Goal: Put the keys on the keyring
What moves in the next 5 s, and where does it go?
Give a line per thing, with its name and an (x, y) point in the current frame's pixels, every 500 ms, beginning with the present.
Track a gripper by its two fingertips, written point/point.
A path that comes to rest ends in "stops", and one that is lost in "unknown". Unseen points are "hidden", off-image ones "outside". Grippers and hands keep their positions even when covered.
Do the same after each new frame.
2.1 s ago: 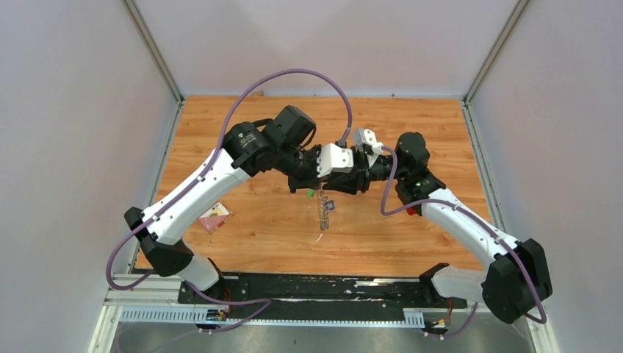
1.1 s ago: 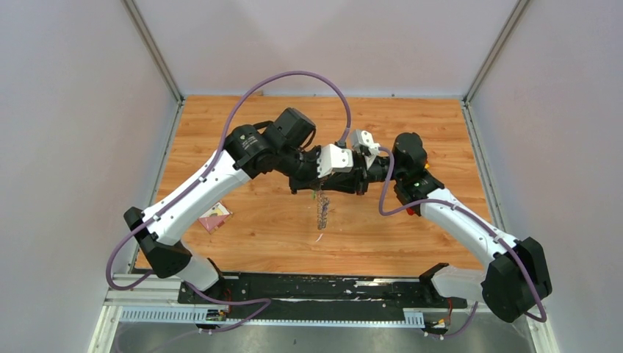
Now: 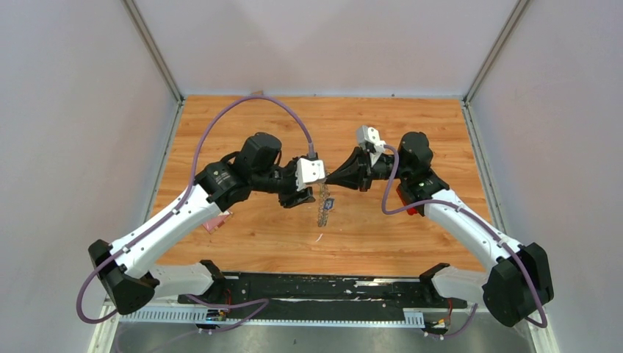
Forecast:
robot's left gripper: (313, 184)/(315, 200) (322, 184)/(324, 201) (325, 189)/(326, 196) (325, 192)/(326, 194) (327, 193)/(328, 201) (315, 176)/(318, 195) (324, 175)/(326, 187) (326, 182)/(326, 186) (325, 184)/(325, 186) (326, 186)/(326, 186) (316, 179)/(316, 179)

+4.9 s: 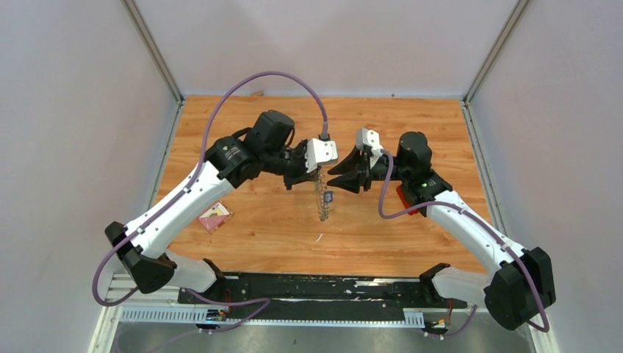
large metal keyring with tagged keys: (323, 195) (312, 200) (292, 191) (292, 190) (307, 197) (320, 203) (318, 200) (316, 204) (320, 204) (323, 205) (324, 210)
robot's left gripper: (318, 179)/(318, 179) (305, 182)/(305, 182) (287, 177)/(287, 177) (281, 172)/(281, 172) (303, 181)/(303, 181) (316, 187)/(316, 187) (319, 189)/(319, 189) (318, 188)/(318, 188) (318, 188)/(318, 188) (306, 177)/(308, 194) (315, 185)/(315, 203)
robot's right gripper: (327, 182)/(327, 173) (327, 183)/(328, 171) (328, 181)/(328, 170) (329, 179)/(330, 168) (328, 182)/(328, 171) (325, 186)/(324, 176) (322, 186)/(322, 181) (321, 186)/(321, 184) (321, 185)/(320, 184) (323, 186)/(323, 186) (325, 192)/(325, 192)

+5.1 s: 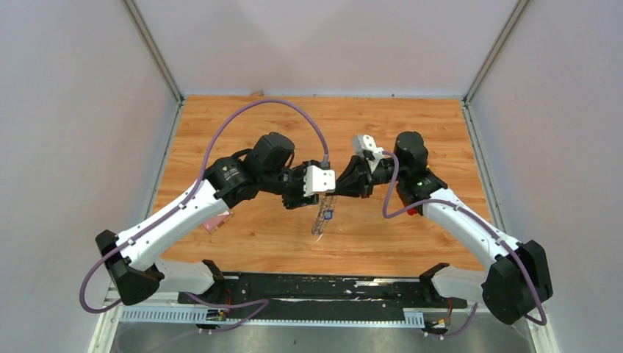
large metal keyring with tagged keys: (324, 212) (325, 213) (325, 211) (328, 209) (332, 209) (327, 207) (329, 207) (330, 209) (328, 206) (320, 202) (304, 195)
robot's left gripper: (316, 185)/(317, 203) (323, 194)/(323, 203) (323, 198)/(323, 198) (325, 198)/(325, 198) (328, 201)/(328, 201) (327, 188)/(327, 198) (324, 182)/(324, 195) (326, 186)/(326, 194) (328, 192)/(328, 192) (317, 183)/(317, 183) (299, 181)/(299, 181)
robot's right gripper: (325, 192)/(325, 191) (326, 192)/(326, 192) (326, 192)/(326, 192) (327, 192)/(327, 192) (327, 191)/(327, 190) (326, 189)/(326, 188) (326, 189)/(326, 188) (326, 189)/(326, 189) (327, 189)/(326, 189) (327, 185)/(327, 181) (328, 189)/(327, 176)

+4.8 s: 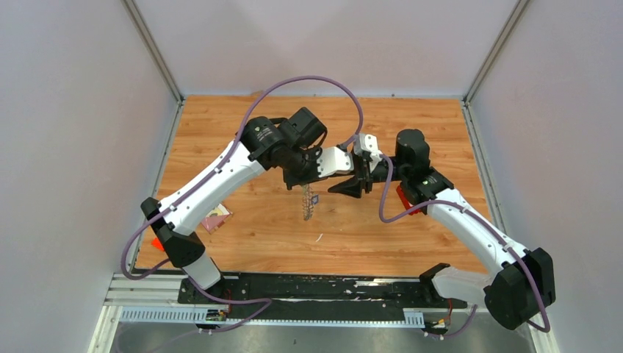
large metal keyring with tagged keys: (309, 198) (296, 191) (294, 195) (308, 204) (311, 206) (311, 201) (321, 208) stops
robot's left gripper: (305, 184)/(305, 184) (289, 175)/(289, 175) (289, 180)/(289, 180) (306, 193)/(306, 193) (311, 194)/(311, 194) (311, 188)/(311, 188) (319, 190)/(319, 190) stops
robot's right gripper: (328, 189)/(327, 176) (329, 191)/(329, 178) (329, 188)/(329, 176) (327, 186)/(326, 175) (326, 185)/(325, 175) (331, 186)/(330, 174) (324, 191)/(323, 181) (324, 189)/(323, 184) (323, 188)/(323, 184) (323, 187)/(323, 186) (323, 190)/(323, 189)

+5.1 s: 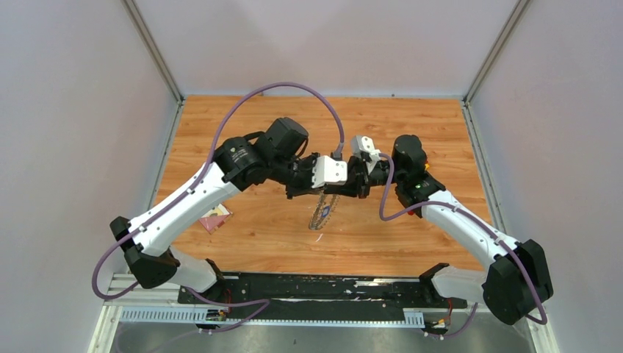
large metal keyring with tagged keys: (324, 207) (326, 212) (329, 216) (332, 213) (334, 207) (336, 201) (330, 198) (332, 204) stops
robot's left gripper: (319, 188)/(319, 193) (309, 191)/(308, 205) (327, 200)/(325, 212) (329, 199)/(328, 205) (330, 183)/(331, 189) (329, 182)/(331, 189) (316, 172)/(320, 192) (324, 182)/(325, 191) (326, 186)/(326, 195) (328, 188)/(328, 190) (331, 190)/(331, 190)
robot's right gripper: (323, 190)/(323, 189) (326, 192)/(326, 191) (327, 194)/(327, 194) (328, 191)/(327, 191) (327, 177)/(327, 177) (328, 177)/(328, 177) (332, 179)/(332, 178) (332, 184)/(332, 183) stops

